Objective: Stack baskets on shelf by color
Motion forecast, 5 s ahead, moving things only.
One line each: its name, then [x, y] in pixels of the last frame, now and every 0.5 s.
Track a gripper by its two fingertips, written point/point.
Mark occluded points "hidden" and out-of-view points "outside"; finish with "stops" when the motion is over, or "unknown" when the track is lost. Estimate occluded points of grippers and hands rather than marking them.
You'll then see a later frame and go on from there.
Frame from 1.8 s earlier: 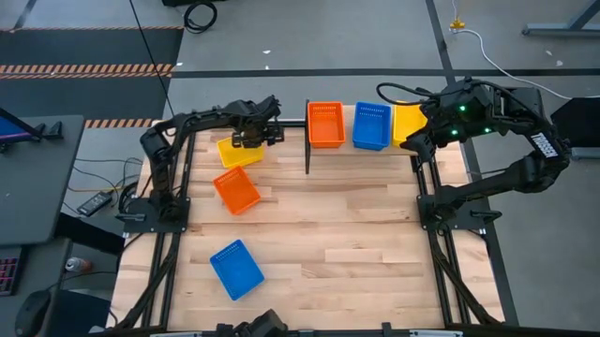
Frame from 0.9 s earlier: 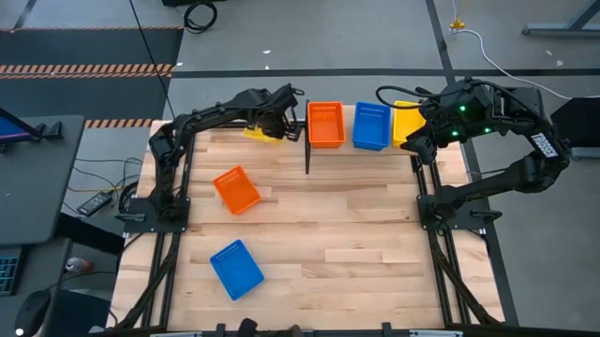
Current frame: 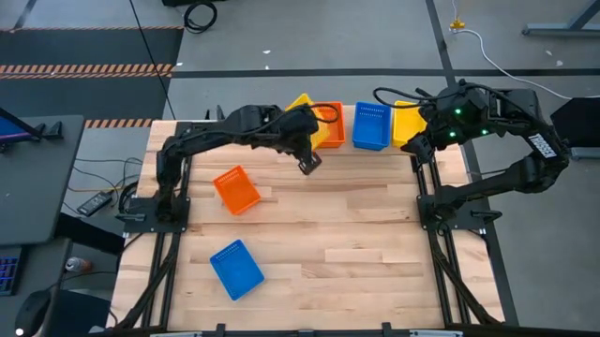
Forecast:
yellow plastic basket: [305, 122] [339, 147] [354, 171] [344, 182] [342, 178] [347, 176] [354, 165] [368, 136] [396, 101] [404, 96] [407, 100]
robot's left gripper: [309, 146]/[309, 147] [342, 170]/[342, 171] [332, 193]/[331, 194] [317, 192]/[316, 192] [313, 192]/[313, 192] [318, 186]/[318, 187] [325, 178]/[324, 184] [322, 147]/[323, 161] [316, 143]/[319, 158] [314, 137]/[318, 150] [310, 133]/[315, 145]
robot's right gripper: [401, 149]/[407, 143] [399, 153]/[406, 148] [400, 158]/[406, 153] [384, 170]/[390, 164] [356, 173]/[364, 164] [357, 178]/[363, 171] [368, 166]/[368, 166] [382, 140]/[382, 140] [413, 110]/[413, 110] [426, 104]/[427, 105] [417, 122]/[418, 124]

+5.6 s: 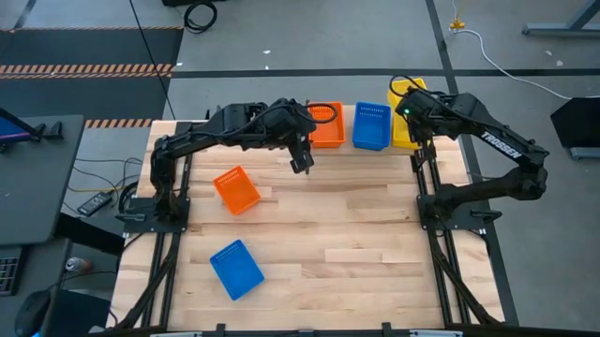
yellow plastic basket: [410, 104] [413, 108] [413, 106] [411, 115] [412, 117] [413, 116] [412, 117] [412, 117] [409, 116] stops
robot's left gripper: [306, 130]/[311, 141] [304, 135]/[309, 147] [305, 140]/[310, 152] [306, 144]/[310, 156] [305, 144]/[310, 156] [305, 145]/[310, 157] [305, 149]/[310, 161] [307, 150]/[315, 159] [318, 155]/[326, 164] stops
robot's right gripper: [409, 127]/[410, 131] [415, 130]/[416, 135] [417, 128]/[418, 133] [419, 124]/[423, 134] [418, 122]/[424, 137] [408, 124]/[423, 130] [405, 149]/[417, 140] [408, 141]/[416, 129] [408, 142]/[412, 133] [414, 133]/[414, 132] [416, 121]/[416, 121]

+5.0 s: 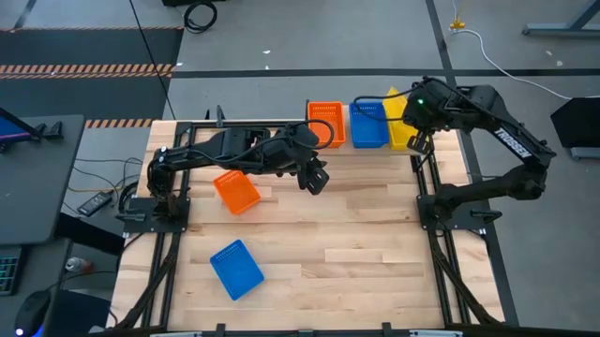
orange plastic basket: [236, 190] [236, 190] [236, 190] [236, 190] [236, 190] [236, 190] [237, 190] [245, 185] [276, 153] [306, 120] [321, 112]
robot's left gripper: [317, 154]/[325, 163] [317, 154]/[325, 163] [317, 154]/[325, 163] [315, 154]/[323, 163] [274, 171]/[281, 182] [255, 190]/[263, 205] [244, 201]/[254, 213] [245, 205]/[246, 206] [266, 159]/[266, 159] [296, 130]/[297, 131] [315, 134]/[315, 135]
robot's right gripper: [416, 121]/[416, 121] [420, 115]/[420, 114] [419, 130]/[420, 126] [415, 138]/[418, 130] [408, 145]/[412, 138] stops

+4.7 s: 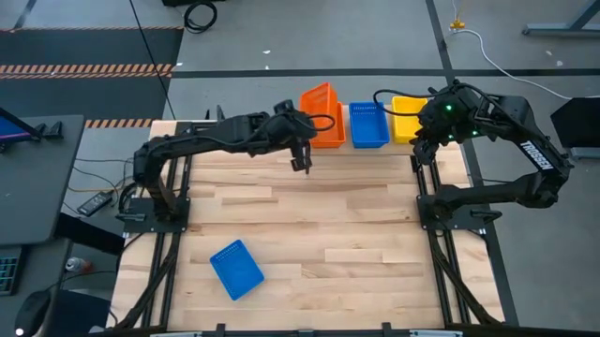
orange plastic basket: [319, 108] [323, 115] [326, 123] stops
blue plastic basket: [236, 270] [236, 270] [236, 270] [236, 270] [236, 270] [235, 268] [239, 257] [268, 204] [297, 155] [324, 150] [324, 153]
robot's left gripper: [309, 131]/[309, 132] [316, 136]/[317, 138] [310, 132]/[312, 139] [286, 193]/[290, 199] [252, 272]/[259, 279] [246, 282]/[259, 293] [254, 273]/[257, 276] [286, 218]/[286, 218] [309, 155]/[309, 156] [310, 175]/[309, 176] [299, 178]/[298, 179]
robot's right gripper: [409, 142]/[414, 135] [409, 142]/[414, 135] [409, 142]/[415, 135] [404, 149]/[407, 142] [402, 156]/[403, 148] [404, 156]/[405, 148] [403, 153]/[406, 146] [399, 144]/[402, 137] [394, 130]/[399, 123] [366, 132]/[372, 126] [341, 131]/[348, 125]

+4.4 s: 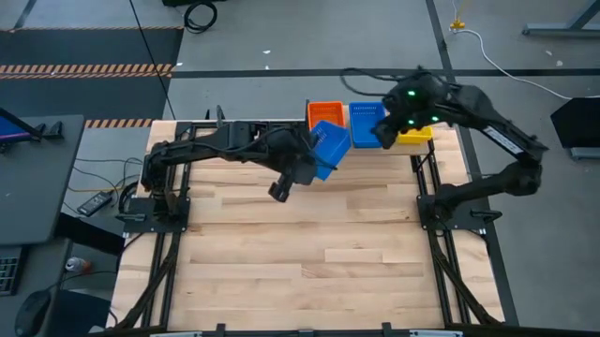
blue plastic basket: [324, 150] [324, 152] [323, 155] [322, 157] [340, 139] [357, 121] [371, 108] [371, 112] [370, 117] [371, 117] [371, 130]
robot's left gripper: [313, 172]/[313, 173] [299, 179]/[298, 180] [300, 179]/[300, 180] [304, 179]/[304, 180] [312, 151]/[309, 162] [306, 139]/[305, 154] [297, 142]/[297, 156] [294, 137]/[297, 150] [294, 137]/[297, 149] [294, 132]/[297, 144] [294, 130]/[298, 143]
robot's right gripper: [372, 130]/[377, 124] [345, 125]/[351, 120] [328, 147]/[335, 140] [335, 145]/[335, 144] [344, 129]/[344, 128] [366, 98]/[366, 98] [381, 85]/[381, 85] [381, 94]/[381, 93] [377, 96]/[379, 88] [371, 95]/[374, 86] [370, 112]/[372, 104]

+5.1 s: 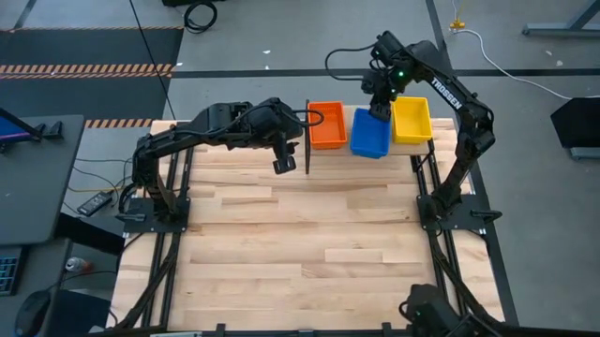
robot's left gripper: [294, 130]/[298, 143] [291, 131]/[294, 143] [284, 118]/[289, 129] [272, 100]/[279, 110] [275, 96]/[282, 106] [275, 101]/[282, 110] [273, 103]/[279, 113] [274, 105]/[279, 115] [266, 126]/[270, 135] [253, 143]/[255, 148] [242, 166]/[242, 166]
robot's right gripper: [369, 114]/[371, 106] [367, 112]/[369, 104] [351, 139]/[354, 133] [356, 171]/[364, 169] [365, 162]/[375, 162] [370, 150]/[380, 150] [366, 149]/[375, 147] [384, 144]/[393, 141] [387, 161]/[389, 160] [392, 162]/[392, 162] [405, 160]/[405, 160]

